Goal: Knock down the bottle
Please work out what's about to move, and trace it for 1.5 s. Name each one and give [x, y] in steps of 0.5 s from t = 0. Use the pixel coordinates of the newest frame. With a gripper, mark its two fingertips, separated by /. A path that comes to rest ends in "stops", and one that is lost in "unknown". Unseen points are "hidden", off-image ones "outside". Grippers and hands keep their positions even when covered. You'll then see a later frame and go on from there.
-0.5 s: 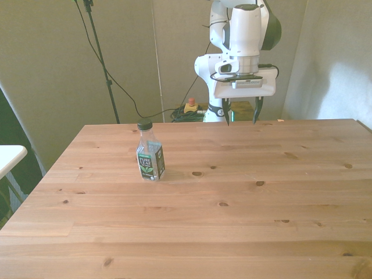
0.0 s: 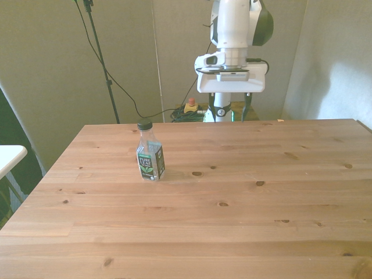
white robot gripper with black fingers: [215, 122]/[242, 121] [174, 121]/[192, 122] [152, 122]/[162, 123] [143, 124]/[145, 124]

